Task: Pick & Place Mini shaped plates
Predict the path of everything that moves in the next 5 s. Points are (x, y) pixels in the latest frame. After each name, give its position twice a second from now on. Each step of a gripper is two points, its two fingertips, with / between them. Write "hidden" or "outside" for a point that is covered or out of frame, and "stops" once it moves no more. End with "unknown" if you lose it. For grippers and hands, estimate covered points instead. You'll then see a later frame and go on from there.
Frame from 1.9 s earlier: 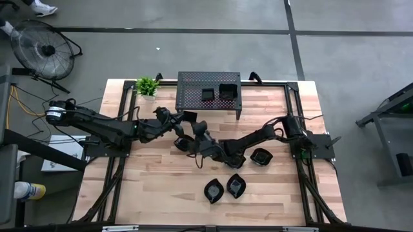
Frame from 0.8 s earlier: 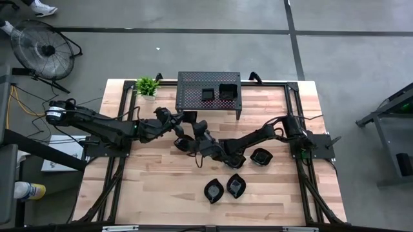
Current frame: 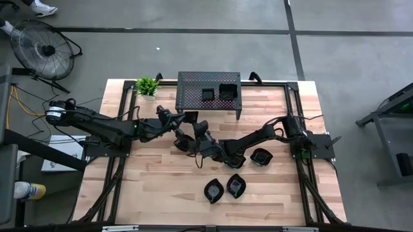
black square mini dish: (191, 117) (192, 115) (193, 115) (198, 110) (205, 103) (207, 99) (207, 96) stops
robot's left gripper: (187, 114)/(187, 115) (186, 112)/(191, 119) (174, 106)/(180, 115) (166, 110)/(171, 120) (169, 124)/(172, 135) (167, 131)/(170, 142) stops
robot's right gripper: (193, 121)/(193, 121) (194, 120)/(194, 120) (195, 120)/(195, 120) (199, 120)/(199, 120) (207, 110)/(207, 110) (209, 101)/(209, 101) (209, 98)/(209, 98) (209, 97)/(209, 97) (209, 98)/(209, 97) (210, 98)/(210, 96) (210, 99)/(210, 94)

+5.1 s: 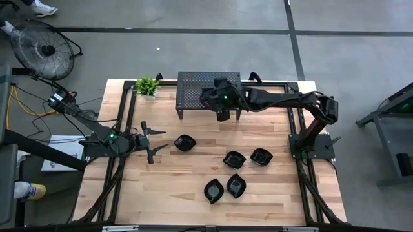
robot's left gripper: (166, 132)/(169, 144) (166, 133)/(169, 144) (167, 133)/(169, 145) (166, 140)/(167, 152) (163, 138)/(164, 150) (158, 137)/(159, 148) stops
robot's right gripper: (210, 100)/(209, 95) (206, 117)/(205, 111) (207, 146)/(206, 140) (217, 164)/(215, 158) (223, 172)/(222, 167) (237, 171)/(237, 166) (244, 168)/(243, 163) (242, 167)/(240, 162) (240, 170)/(238, 165) (239, 168)/(237, 164) (237, 167)/(237, 166)

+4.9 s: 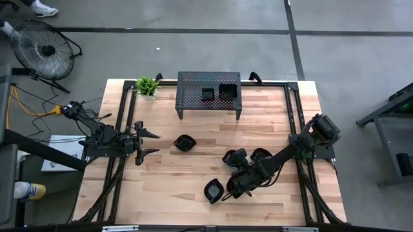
black leaf-shaped mini dish: (233, 159) (228, 159) (214, 150) (199, 139) (189, 125) (188, 120) (195, 135) (200, 146) (203, 147) (205, 144) (204, 144)
robot's left gripper: (160, 139)/(160, 150) (160, 139)/(160, 150) (160, 139)/(160, 150) (160, 139)/(160, 151) (160, 137)/(160, 149) (160, 135)/(161, 146) (162, 138)/(163, 148) (171, 146)/(171, 150) (190, 144)/(187, 149) (193, 137)/(190, 146) (193, 138)/(189, 147)
robot's right gripper: (238, 167)/(237, 166) (233, 167)/(233, 167) (218, 160)/(218, 160) (208, 151)/(208, 151) (192, 133)/(192, 133) (198, 132)/(198, 132) (206, 153)/(206, 153) (206, 155)/(206, 155) (208, 156)/(208, 156) (210, 151)/(210, 151) (210, 152)/(210, 152)

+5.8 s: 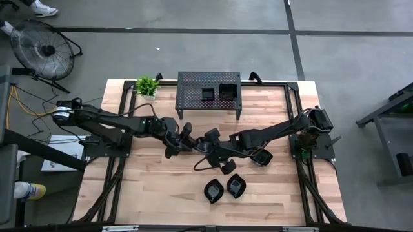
black leaf-shaped mini dish: (204, 144) (204, 144) (204, 144) (204, 143) (201, 131) (193, 111) (187, 95) (187, 88) (187, 88) (188, 89) (189, 91)
robot's left gripper: (197, 145)/(193, 150) (196, 147)/(194, 148) (195, 148)/(195, 148) (195, 148)/(195, 148) (190, 139)/(190, 139) (184, 116)/(183, 116) (178, 99)/(178, 99) (181, 95)/(181, 95) (183, 97)/(183, 97) (184, 98)/(184, 98) (185, 97)/(184, 101)
robot's right gripper: (209, 153)/(209, 153) (209, 153)/(209, 153) (209, 153)/(209, 153) (211, 152)/(209, 149) (219, 146)/(217, 138) stops

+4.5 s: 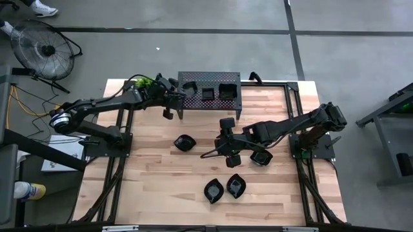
robot's left gripper: (184, 98)/(184, 98) (185, 97)/(184, 101) (175, 123)/(172, 126) (175, 140)/(171, 142) (179, 144)/(171, 147) (182, 143)/(174, 146) (180, 142)/(172, 145) (181, 140)/(175, 144) (179, 141)/(176, 143) stops
robot's right gripper: (218, 146)/(217, 139) (218, 147)/(217, 139) (218, 147)/(217, 139) (218, 149)/(217, 141) (218, 150)/(217, 142) (222, 150)/(221, 142) (232, 152)/(232, 144) (237, 155)/(237, 147) (238, 155)/(237, 148) (239, 161)/(238, 153) (236, 161)/(235, 153)

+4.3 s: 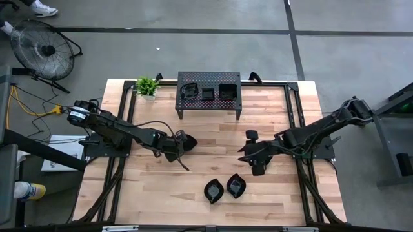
black leaf-shaped mini dish: (187, 142) (187, 139) (188, 135) (187, 128) (185, 102) (182, 84) (186, 85) (189, 84) (189, 85) (192, 87) (192, 88)
robot's left gripper: (179, 142)/(177, 143) (178, 144)/(178, 144) (181, 142)/(181, 142) (179, 133)/(179, 133) (179, 112)/(179, 112) (177, 96)/(177, 96) (185, 96)/(185, 96) (185, 96)/(185, 96) (182, 93)/(182, 93) (186, 95)/(186, 95) (183, 92)/(183, 92)

